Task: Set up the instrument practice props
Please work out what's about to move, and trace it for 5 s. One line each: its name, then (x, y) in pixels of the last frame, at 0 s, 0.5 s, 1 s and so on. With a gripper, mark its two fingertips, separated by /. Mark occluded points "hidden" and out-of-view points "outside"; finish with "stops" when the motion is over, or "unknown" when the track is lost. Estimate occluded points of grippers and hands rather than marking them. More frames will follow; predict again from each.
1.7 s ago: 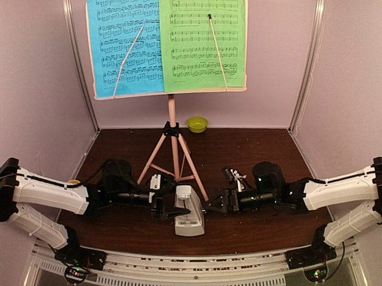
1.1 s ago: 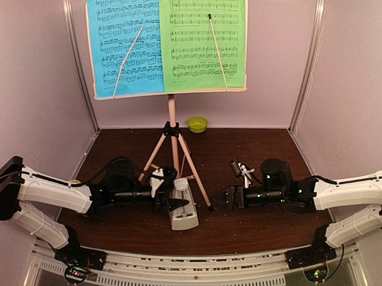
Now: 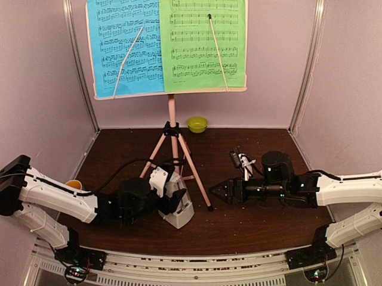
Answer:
white metronome: (176, 203) (176, 203) (176, 204) (180, 207) (182, 209) stops
clear plastic metronome cover: (180, 197) (181, 197) (181, 198) (186, 201) (189, 203) (189, 203) (189, 204) (189, 205) (190, 206) (192, 205) (195, 204)
robot's left gripper: (169, 179)/(186, 190) (165, 168)/(183, 180) (162, 187)/(173, 202) (171, 195)/(177, 209) (162, 171)/(166, 195) (177, 182)/(174, 204) (182, 184)/(178, 199) (182, 185)/(178, 198) (181, 185)/(178, 198) (181, 184)/(178, 197) (180, 182)/(178, 196)
robot's right gripper: (209, 191)/(222, 187) (209, 191)/(223, 186) (208, 192)/(221, 187) (206, 193)/(220, 187) (190, 194)/(202, 179) (185, 203)/(195, 186) (182, 204)/(191, 188) (180, 197)/(186, 188) (180, 197)/(186, 188) (187, 199)/(193, 189) (192, 199)/(198, 189)

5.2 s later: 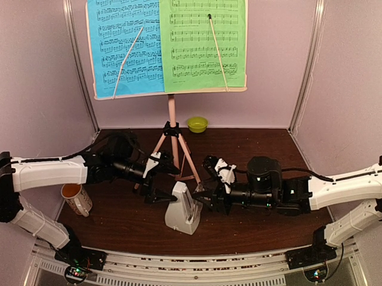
clear plastic metronome cover: (196, 203) (218, 181) (234, 181) (250, 182) (253, 182) (254, 180) (254, 181) hidden (254, 181) stops
robot's left gripper: (180, 174)/(176, 200) (161, 147)/(166, 176) (126, 139)/(144, 153) (117, 148)/(137, 156) (124, 161)/(143, 170) (129, 165)/(147, 175) (143, 184)/(159, 196) (152, 205)/(158, 209) (160, 214)/(164, 217) (163, 215)/(166, 218) (165, 210)/(169, 212)
robot's right gripper: (193, 196)/(199, 186) (217, 169)/(225, 163) (244, 168)/(253, 166) (246, 165)/(255, 164) (243, 168)/(251, 166) (242, 165)/(255, 161) (235, 152)/(248, 148) (214, 186)/(219, 183) (199, 196)/(201, 194) (195, 202)/(197, 201) (196, 207)/(198, 206)

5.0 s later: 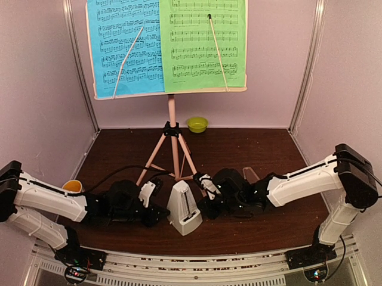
robot's left gripper: (165, 210)/(169, 212) (159, 200)/(165, 203) (160, 200)/(165, 204) (160, 201)/(165, 204) (160, 201)/(165, 204) (154, 194)/(165, 201) (144, 188)/(158, 195) (141, 188)/(155, 195) (135, 188)/(151, 195) (126, 182)/(142, 187) (115, 156)/(134, 160)
robot's right gripper: (196, 207)/(198, 206) (193, 217)/(199, 213) (178, 207)/(192, 196) (172, 201)/(185, 193) (179, 202)/(188, 196) (179, 207)/(193, 198) (178, 209)/(196, 197) (171, 198)/(193, 187) (203, 203)/(225, 193) (225, 189)/(249, 183) (255, 156)/(275, 155)

